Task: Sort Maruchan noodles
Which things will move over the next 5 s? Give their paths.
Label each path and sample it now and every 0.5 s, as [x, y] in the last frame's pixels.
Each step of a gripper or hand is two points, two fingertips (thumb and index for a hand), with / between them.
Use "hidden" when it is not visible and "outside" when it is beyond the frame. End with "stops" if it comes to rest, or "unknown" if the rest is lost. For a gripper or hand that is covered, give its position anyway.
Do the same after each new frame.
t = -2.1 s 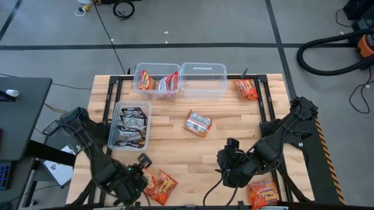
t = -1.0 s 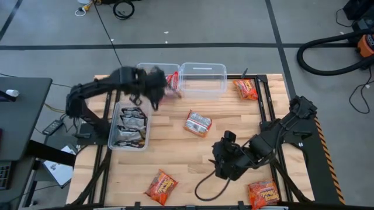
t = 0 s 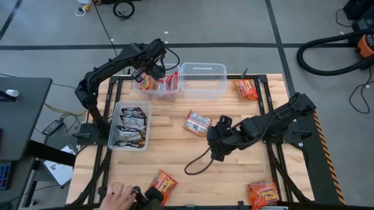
orange noodle packet: [155, 77] [156, 78] [157, 79] [155, 81] [152, 83] stops
hand on the left: [134, 195]/[130, 187] [140, 190]/[133, 188] [146, 185]/[136, 188] outside outside outside outside outside outside outside outside
robot's left gripper: [151, 69]/[151, 69] [154, 75]/[154, 75] [163, 69]/[163, 69] [161, 75]/[164, 79] [153, 77]/[162, 81] [146, 75]/[156, 75] [142, 78]/[151, 74] [137, 87]/[146, 83] [147, 81]/[154, 76] [146, 84]/[154, 80] [145, 87]/[153, 83]
robot's right gripper: [209, 144]/[212, 132] [217, 148]/[221, 136] [217, 146]/[221, 133] [218, 146]/[221, 133] [217, 146]/[221, 134] [218, 148]/[222, 135] [220, 150]/[224, 137] [219, 151]/[224, 139] [216, 148]/[221, 135] stops

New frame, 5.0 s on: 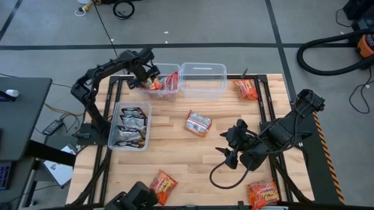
clear plastic bin for orange noodle packets: [157, 80] [156, 81] [157, 81] [164, 85] [169, 88] [168, 88] [167, 88] [162, 87] [155, 86] stops
empty clear plastic bin: [203, 79] [203, 79] [204, 79] [212, 81] [218, 82] stops
orange noodle packet: [153, 83] [153, 84] [150, 84] [157, 87] [164, 89] [164, 89] [164, 89] [159, 89] [152, 89] stops
orange noodle packet: [146, 82] [146, 83] [144, 83] [151, 85] [156, 87] [155, 86] [154, 86] [149, 85] [142, 86] stops
red and silver noodle packet: [169, 82] [169, 82] [170, 83] [178, 86] [183, 89] [182, 89] [181, 89] [176, 88] [169, 88] stops
robot's left gripper: [145, 87]/[153, 83] [148, 84]/[151, 83] [141, 80]/[142, 80] [152, 88]/[153, 89] [161, 87]/[165, 89] [150, 80]/[158, 83] [151, 84]/[155, 87] [145, 82]/[145, 82] [136, 86]/[137, 87] [135, 84]/[141, 87] [136, 83]/[142, 85]
robot's right gripper: [216, 148]/[220, 136] [217, 150]/[221, 137] [216, 149]/[221, 137] [215, 149]/[220, 137] [215, 149]/[220, 137] [215, 149]/[220, 138] [215, 149]/[220, 137] [215, 150]/[220, 138] [217, 153]/[221, 142] [218, 154]/[223, 144] [215, 149]/[221, 138]

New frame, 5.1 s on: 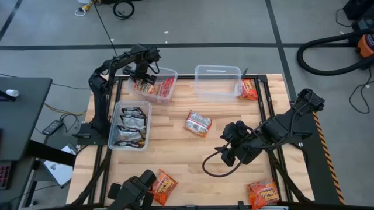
clear plastic bin for orange noodle packets: [153, 85] [152, 85] [151, 87] [150, 88] [150, 88] [150, 89] [150, 92] [150, 92] [150, 93] stops
orange noodle packet: [151, 88] [150, 88] [150, 90] [150, 91] [149, 91] [149, 92] [149, 95] [149, 95] [148, 96] [148, 98] [147, 99]
orange noodle packet: [140, 85] [139, 85] [140, 87] [140, 88] [138, 88] [138, 89] [137, 92] [138, 91] [138, 93] stops
red and silver noodle packet: [167, 87] [166, 88] [165, 89] [164, 89] [164, 90] [165, 91] [165, 94] [165, 94] [164, 95] stops
robot's left gripper: [136, 83]/[141, 85] [139, 80]/[142, 82] [137, 82]/[138, 82] [146, 88]/[146, 89] [145, 86]/[150, 87] [141, 87]/[147, 88] [142, 91]/[148, 92] [147, 87]/[153, 88] [142, 92]/[148, 93] [146, 94]/[152, 95] [144, 96]/[150, 96]
robot's right gripper: [215, 149]/[221, 138] [216, 148]/[221, 137] [218, 151]/[223, 140] [219, 153]/[223, 141] [220, 155]/[225, 143] [220, 154]/[225, 143] [220, 152]/[225, 141] [220, 152]/[225, 140] [222, 155]/[227, 143] [223, 152]/[228, 141] [226, 155]/[231, 144]

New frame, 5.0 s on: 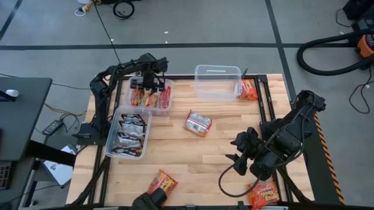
clear plastic bin for orange noodle packets: [149, 96] [149, 96] [148, 96] [147, 96] [146, 96] [146, 96] [145, 96] [143, 94] [142, 93] [138, 89] [136, 89]
orange noodle packet: [147, 99] [147, 99] [147, 99] [146, 98] [145, 98] [144, 98] [144, 98] [142, 95] [141, 94] [137, 92] [135, 91]
orange noodle packet: [137, 96] [136, 96] [136, 96] [135, 96] [134, 96] [133, 96] [133, 96] [131, 93] [130, 92] [126, 89] [125, 88]
red and silver noodle packet: [164, 97] [164, 97] [164, 97] [163, 98] [161, 98] [161, 98] [160, 97] [158, 96] [156, 95] [150, 95] [147, 95]
robot's left gripper: [144, 96]/[150, 96] [145, 92]/[151, 93] [145, 107]/[151, 108] [139, 103]/[144, 104] [136, 104]/[142, 105] [138, 98]/[138, 99] [140, 98]/[145, 99] [138, 99]/[144, 99] [140, 101]/[143, 101] [135, 89]/[135, 89] [132, 82]/[132, 82]

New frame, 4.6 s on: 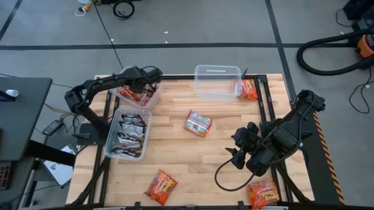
clear plastic bin for orange noodle packets: [137, 89] [136, 89] [135, 88] [134, 87] [135, 89] [135, 89] [135, 89] [134, 88] [133, 87] [133, 85] [131, 83]
orange noodle packet: [136, 92] [135, 90] [134, 90] [133, 90] [133, 89] [133, 90] [133, 91] [134, 91] [134, 91] [133, 89] [132, 84]
red and silver noodle packet: [148, 94] [147, 96] [146, 95] [146, 93] [146, 93] [145, 94] [145, 95] [144, 94] [144, 93] [144, 91] [144, 85]
robot's left gripper: [135, 88]/[135, 88] [132, 82]/[132, 82] [128, 84]/[129, 85] [126, 89]/[128, 90] [129, 89]/[135, 91] [146, 89]/[152, 91] [139, 88]/[143, 90] [134, 85]/[139, 86] [160, 92]/[164, 93] [158, 89]/[163, 90] [163, 69]/[167, 69]
robot's right gripper: [226, 149]/[232, 137] [226, 149]/[232, 138] [229, 154]/[235, 144] [230, 157]/[236, 147] [228, 154]/[234, 144] [223, 147]/[229, 136] [222, 146]/[227, 135] [222, 145]/[227, 134] [223, 148]/[228, 137] [221, 153]/[226, 141] [212, 134]/[216, 122]

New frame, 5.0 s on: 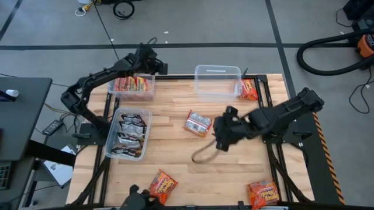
orange noodle packet with silver label: [198, 124] [198, 124] [198, 124] [205, 131] [214, 140] [223, 149] [227, 151] [229, 151] [231, 151] stops
robot's left gripper: [163, 69]/[167, 69] [166, 53]/[168, 56] [163, 72]/[165, 76] [145, 84]/[146, 89] [138, 100]/[138, 106] [138, 104]/[137, 110] [138, 106]/[137, 112] [139, 101]/[137, 109] [144, 101]/[143, 108] [146, 96]/[145, 103] [146, 94]/[146, 101]
robot's right gripper: [212, 134]/[216, 122] [199, 126]/[199, 115] [193, 128]/[194, 117] [217, 143]/[220, 133] [222, 144]/[233, 142] [201, 153]/[210, 150] [203, 151]/[212, 147] [204, 153]/[212, 147] [225, 165]/[232, 158] [220, 156]/[228, 150] [225, 155]/[233, 150]

